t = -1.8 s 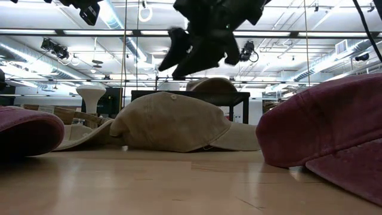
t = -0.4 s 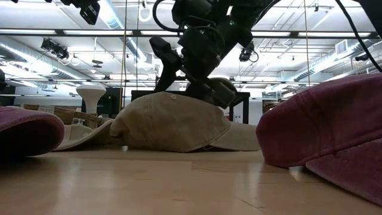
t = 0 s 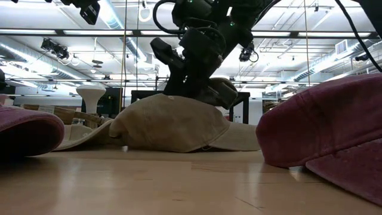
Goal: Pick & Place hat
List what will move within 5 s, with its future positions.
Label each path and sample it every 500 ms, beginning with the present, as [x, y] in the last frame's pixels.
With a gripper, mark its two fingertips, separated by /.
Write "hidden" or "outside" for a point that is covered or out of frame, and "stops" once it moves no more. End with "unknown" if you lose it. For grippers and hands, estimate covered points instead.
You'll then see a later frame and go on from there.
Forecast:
tan baseball cap: [179, 124] [182, 124] [188, 93] [190, 48] [200, 15] [209, 14] [218, 21] [219, 25] [213, 27] [209, 38] [211, 41]
robot's right gripper: [162, 106]/[160, 105] [173, 104]/[172, 104] [189, 54]/[188, 53] [209, 15]/[209, 14] outside outside outside [225, 1]/[225, 0] outside [218, 8]/[218, 8] [218, 13]/[218, 12]

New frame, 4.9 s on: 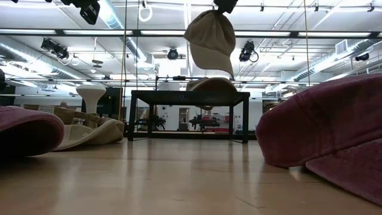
tan baseball cap: [211, 41] [210, 42] [209, 45] [210, 51] [211, 55] [212, 61] [210, 63] [212, 65] [214, 66] [213, 68] [211, 68]
robot's right gripper: [218, 13]/[218, 13] [218, 14]/[218, 14] [216, 15]/[216, 15] [215, 23]/[215, 23] [220, 27]/[220, 27] [218, 34]/[218, 34] [213, 40]/[213, 39] [217, 41]/[217, 40] [219, 43]/[219, 43] [217, 44]/[217, 43] [213, 45]/[214, 44]

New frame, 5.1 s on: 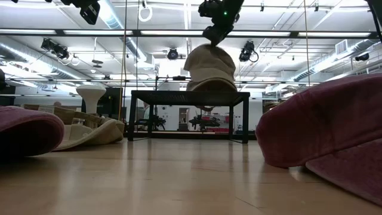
tan baseball cap: [210, 69] [210, 75] [211, 81] stops
maroon baseball cap: [331, 135] [331, 135] [331, 135] [331, 135] [331, 135] [331, 135] [331, 135] [331, 135] [330, 135] [327, 136] [320, 129]
robot's right gripper: [212, 46]/[214, 44] [210, 47]/[215, 43] [192, 31]/[195, 30] [198, 20]/[194, 22] [218, 17]/[208, 23] outside/[228, 4] outside outside/[377, 81] outside/[365, 104] outside/[368, 105] [372, 93]/[371, 93]

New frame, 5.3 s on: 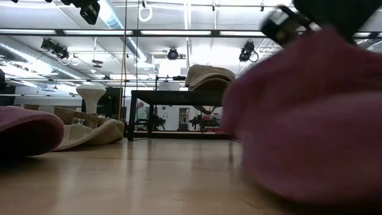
maroon baseball cap: [313, 119] [234, 84] [209, 88] [185, 92] [160, 96] [171, 113] [183, 120] [190, 123] [177, 116] [175, 105] [177, 93]
robot's right gripper: [336, 51]/[335, 51] [236, 26]/[236, 26] [203, 29]/[203, 29] [182, 37]/[182, 37] [178, 54]/[178, 54] [180, 83]/[180, 83] [185, 88]/[185, 88] [193, 95]/[193, 95] [184, 88]/[184, 88] [181, 86]/[181, 86] [184, 59]/[184, 59]

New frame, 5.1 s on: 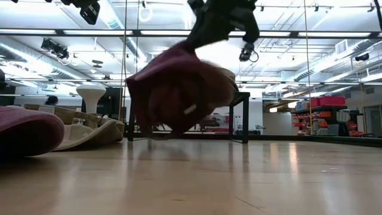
maroon baseball cap: [178, 91] [165, 48] [165, 40] [165, 32] [159, 52] [159, 67] [162, 74] [162, 76] [158, 87] [155, 94] [155, 95]
robot's right gripper: [185, 49]/[185, 49] outside outside outside [166, 20]/[166, 20] [166, 47]/[166, 47] [170, 54]/[170, 54] [171, 58]/[171, 58] [170, 58]/[171, 57] [170, 60]/[171, 57] [177, 41]/[178, 40]

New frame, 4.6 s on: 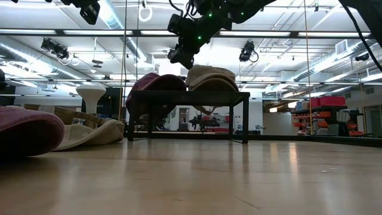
robot's right gripper: [170, 60]/[171, 57] [181, 36]/[182, 35] [197, 26]/[197, 27] [237, 40]/[237, 40] [268, 58]/[268, 58] [286, 67]/[286, 67] [296, 71]/[296, 71] [297, 63]/[297, 63] [301, 53]/[301, 53] stops

